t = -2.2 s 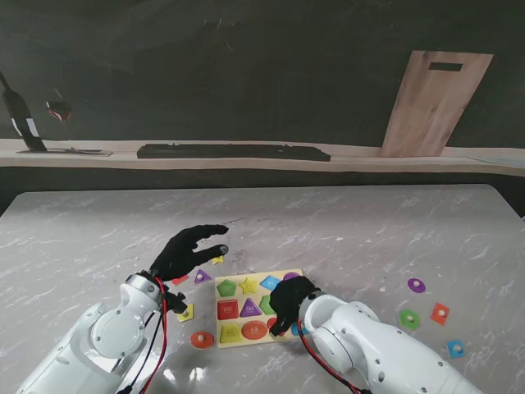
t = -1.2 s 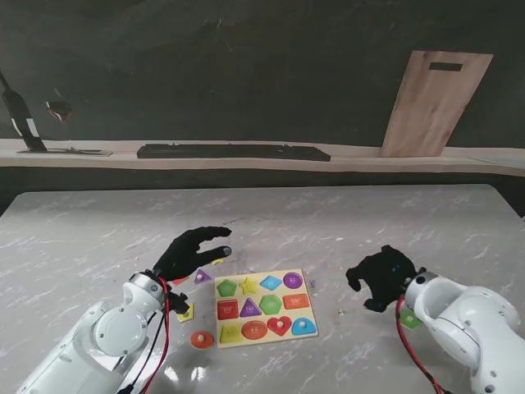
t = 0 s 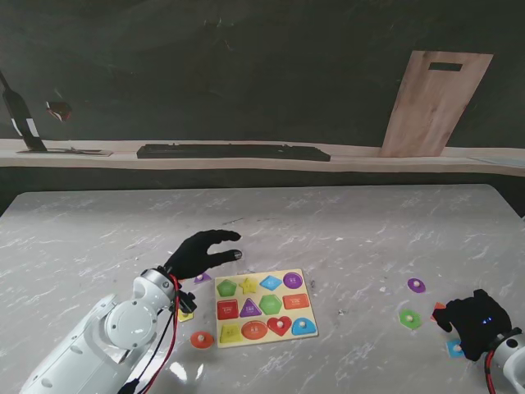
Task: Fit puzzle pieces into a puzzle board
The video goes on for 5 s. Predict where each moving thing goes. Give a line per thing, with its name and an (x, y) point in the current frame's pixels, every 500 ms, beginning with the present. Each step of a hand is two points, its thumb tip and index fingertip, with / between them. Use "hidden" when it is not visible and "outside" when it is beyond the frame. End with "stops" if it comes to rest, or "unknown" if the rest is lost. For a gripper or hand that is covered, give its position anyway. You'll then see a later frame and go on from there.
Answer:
blue diamond puzzle piece: (456, 349) (456, 349) (456, 347) (451, 344) (419, 335) (343, 298) (283, 278) (271, 278) (270, 280) stops
left hand: (240, 254)/(240, 236) (240, 255)/(240, 237) (240, 256)/(240, 238) (239, 256)/(240, 238) (236, 255)/(238, 236) (229, 252)/(230, 233) stops
right hand: (468, 354)/(449, 330) (467, 356)/(452, 336) (464, 353)/(453, 340) (456, 347)/(450, 340) (424, 336)/(420, 329) (347, 299)/(344, 293) (286, 279)/(284, 273) (274, 278)/(271, 273) (273, 279)/(269, 274) (273, 281)/(268, 275) (271, 283)/(266, 277)

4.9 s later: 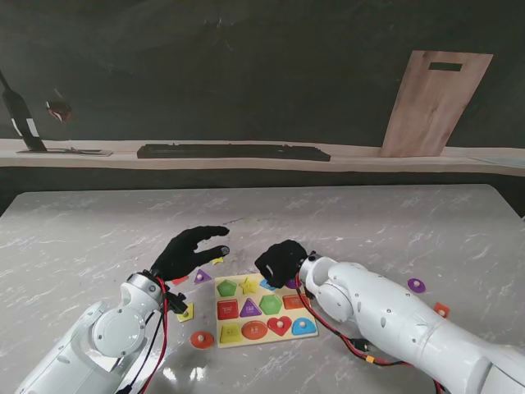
right hand: (272, 283)/(267, 277) (271, 283)/(265, 277) (271, 283)/(265, 277) (274, 285)/(265, 277) (287, 281)/(276, 270) (300, 278)/(287, 262) (325, 279)/(311, 262) (387, 300)/(371, 286) (413, 315)/(399, 300) (419, 323)/(407, 310) (418, 322)/(407, 312)

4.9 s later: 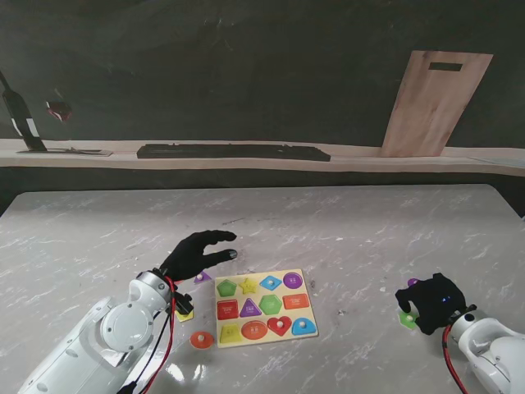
green hexagon puzzle piece: (409, 319) (410, 320) (393, 313) (348, 300) (291, 297) (275, 303) (271, 304) stops
right hand: (418, 323)/(407, 311) (414, 321)/(409, 314) (397, 314)/(392, 307) (352, 300)/(347, 294) (295, 298)/(291, 292) (278, 304)/(274, 299) (275, 304)/(271, 297) (273, 304)/(269, 297) (272, 304)/(268, 297) (273, 306)/(268, 292) (283, 304)/(281, 287)

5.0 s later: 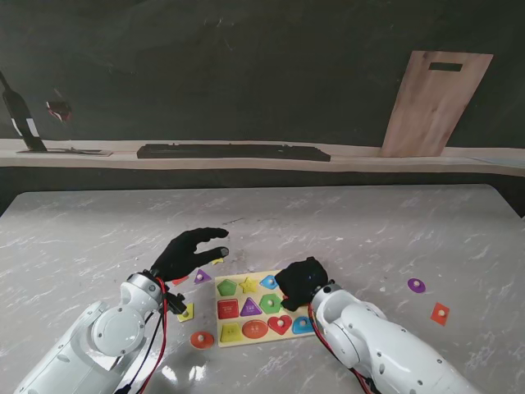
orange rectangle puzzle piece: (441, 314) hidden (441, 314) (441, 314) (441, 314) (441, 315) (440, 317) (428, 314) (405, 309) (394, 309) (386, 309)
right hand: (283, 304)/(281, 287) (339, 292)/(335, 280) (404, 303)/(394, 292) (437, 314)/(425, 300) (450, 319)/(435, 302) (452, 322)/(439, 305) (449, 323)/(439, 307) (438, 324)/(429, 307) (415, 321)/(406, 304) (404, 319)/(395, 302) (396, 318)/(386, 301)

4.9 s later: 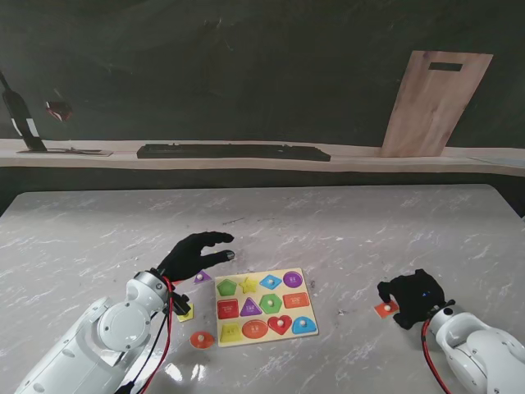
orange rectangle puzzle piece: (386, 309) (386, 309) (386, 309) (364, 301) (338, 293) (312, 294) (297, 296) (296, 300) stops
right hand: (396, 318)/(386, 300) (394, 315)/(385, 302) (391, 312)/(384, 304) (367, 303)/(362, 297) (339, 295)/(335, 290) (313, 295)/(308, 289) (298, 296)/(293, 291) (296, 300)/(291, 295) (297, 303)/(290, 298) (303, 305)/(287, 297) (328, 300)/(315, 289)

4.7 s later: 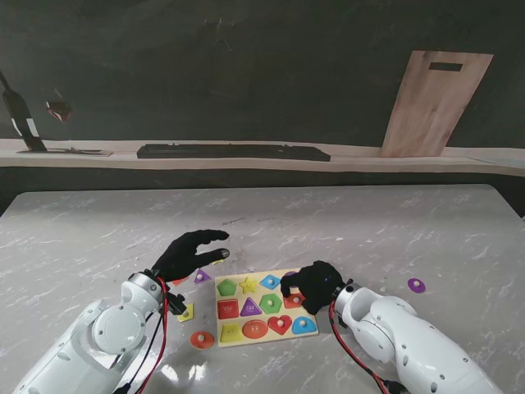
purple round puzzle piece: (417, 286) (417, 286) (417, 286) (417, 286) (417, 286) (417, 286) (417, 286) (418, 286) (418, 287) (404, 291) (390, 296)
right hand: (305, 305)/(286, 295) (344, 296)/(334, 284) (382, 287)/(382, 273) (405, 282)/(410, 268) (409, 282)/(414, 269) (411, 282)/(416, 271) (411, 281)/(416, 272) (413, 282)/(419, 275) (413, 283)/(420, 278) (398, 287)/(406, 282) (384, 292)/(391, 287)

